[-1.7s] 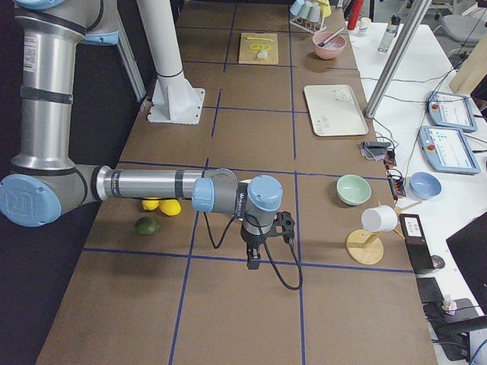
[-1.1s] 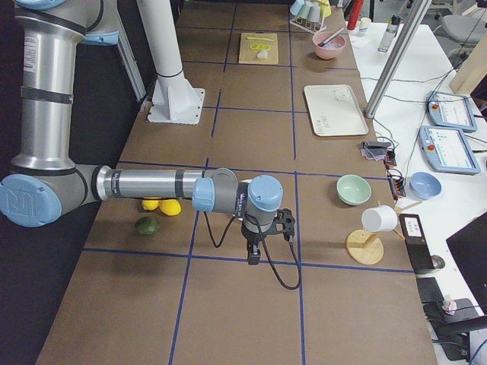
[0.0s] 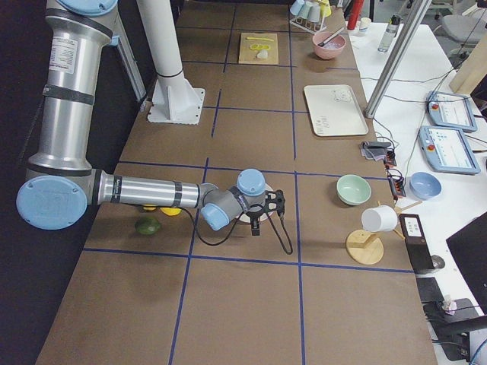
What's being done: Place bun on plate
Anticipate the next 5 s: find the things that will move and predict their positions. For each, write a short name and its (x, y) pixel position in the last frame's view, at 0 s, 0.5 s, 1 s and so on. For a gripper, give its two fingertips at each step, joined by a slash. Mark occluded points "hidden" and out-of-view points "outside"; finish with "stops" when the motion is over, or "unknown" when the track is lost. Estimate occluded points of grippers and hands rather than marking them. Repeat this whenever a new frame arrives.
cream round plate: (252, 201) (250, 199) (248, 197) (252, 180) (260, 151) (260, 129) (261, 107) stops
robot's right gripper: (256, 209)/(257, 231) (249, 211)/(250, 228) (247, 219)/(247, 221) (255, 203)/(255, 204) (270, 158)/(270, 159) (268, 125)/(268, 126) (263, 118)/(263, 119) (263, 111)/(263, 121) (277, 121)/(277, 136) (292, 157)/(297, 173) (288, 210)/(297, 231)

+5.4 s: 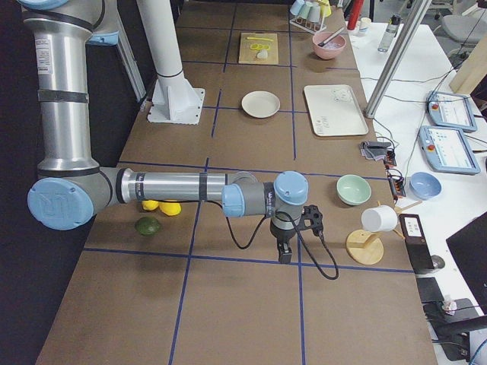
small white bun: (263, 54) (263, 54) (263, 54) (263, 54) (263, 54) (264, 55) (266, 56) (268, 57) (268, 67) (264, 87) (261, 107)
robot's left gripper: outside/(273, 3) outside/(276, 3) (278, 15)/(275, 20) (269, 34)/(268, 40) (262, 46)/(260, 53) (262, 53)/(260, 60) (261, 57)/(260, 60) (265, 59)/(265, 61) (264, 73)/(264, 76) (261, 101)/(262, 104) (260, 108)/(261, 113)
robot's right gripper: (277, 234)/(282, 260) (271, 234)/(272, 260) stops

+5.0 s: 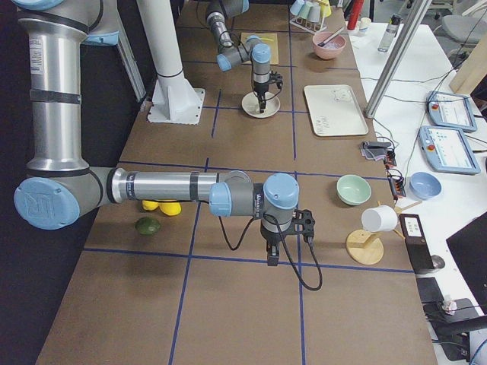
robot's left gripper: (260, 108)/(261, 113) (262, 96)/(264, 107) (267, 55)/(265, 64) (274, 14)/(269, 20) outside outside outside stops

